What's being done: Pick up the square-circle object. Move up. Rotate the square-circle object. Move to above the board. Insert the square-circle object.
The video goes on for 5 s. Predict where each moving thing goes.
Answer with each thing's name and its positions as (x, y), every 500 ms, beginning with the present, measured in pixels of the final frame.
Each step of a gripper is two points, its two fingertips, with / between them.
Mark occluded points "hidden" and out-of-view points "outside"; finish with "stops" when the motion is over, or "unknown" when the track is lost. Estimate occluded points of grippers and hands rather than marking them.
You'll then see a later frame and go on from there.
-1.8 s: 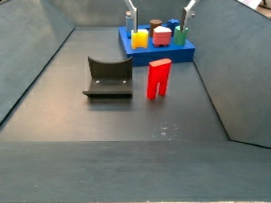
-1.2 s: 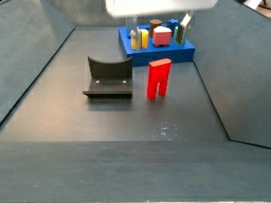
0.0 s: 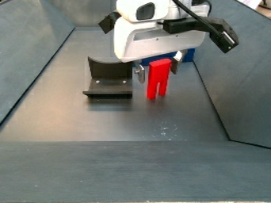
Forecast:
red two-legged square-circle peg: (158, 78) (158, 78) (159, 79) (157, 78) (161, 61) (170, 31) (176, 8) (178, 0) stops
gripper: (144, 81)/(171, 73) (152, 79)/(165, 76) (151, 79)/(164, 75) (151, 79)/(164, 76) (154, 63)/(168, 60) (162, 34)/(176, 32) (169, 1)/outside outside outside outside/(187, 1) outside/(186, 0)

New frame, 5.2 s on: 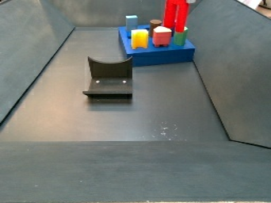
red two-legged square-circle peg: (178, 1) (178, 0) (178, 0) (178, 0) (178, 0) (178, 0) (178, 0) (178, 5) (176, 29) (171, 50) (169, 65)
gripper: outside/(185, 1) outside/(182, 1) outside/(179, 1) outside/(176, 0) outside outside outside (188, 3)/(170, 2) (182, 30)/(167, 30) (178, 51)/(163, 52) (180, 66)/(156, 66)

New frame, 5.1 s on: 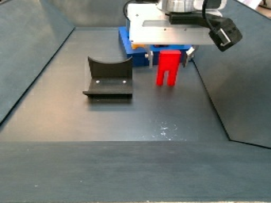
gripper: (182, 66)/(152, 66) (186, 50)/(154, 50) (188, 40)/(156, 41) (185, 37)/(158, 43) (181, 35)/(162, 45) (176, 34)/(168, 47) (170, 34)/(174, 48) (165, 34)/(181, 48) (161, 35)/(185, 46) (157, 36)/(188, 45) (156, 38)/(189, 42)

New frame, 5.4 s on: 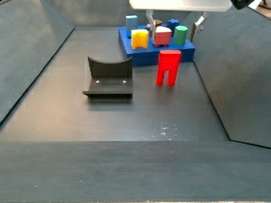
red two-legged square-circle peg: (168, 67) (168, 67) (167, 61) (166, 47) (164, 27) (164, 7) hidden hidden hidden hidden hidden
gripper: (156, 40)/(189, 41) (156, 53)/(187, 53) (160, 67)/(178, 67) (159, 53)/(172, 53) (156, 28)/(170, 28) (155, 2)/(170, 2) outside outside outside outside outside

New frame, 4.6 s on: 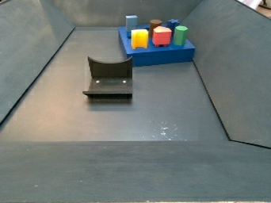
red two-legged square-circle peg: hidden hidden hidden hidden hidden (170, 6) (171, 8) (169, 11) (168, 12) stops
gripper: outside outside outside outside outside (164, 4)/(173, 3) (165, 10)/(175, 8) (164, 11)/(173, 9) (163, 12)/(172, 11) stops

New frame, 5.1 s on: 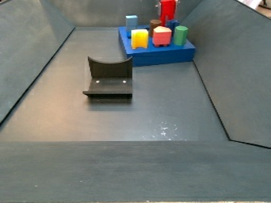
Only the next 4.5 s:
red two-legged square-circle peg: (168, 14) (168, 14) (168, 17) (167, 18) (165, 18) (163, 21) (163, 23) (163, 24) (162, 25) (161, 26)
gripper: (162, 13)/(171, 12) (162, 14)/(171, 12) (163, 16)/(172, 15) (161, 18)/(170, 16) (161, 18)/(170, 16) (158, 21)/(167, 19) (158, 23)/(166, 21) (159, 23)/(168, 21) (156, 26)/(164, 25) (156, 26)/(164, 25)

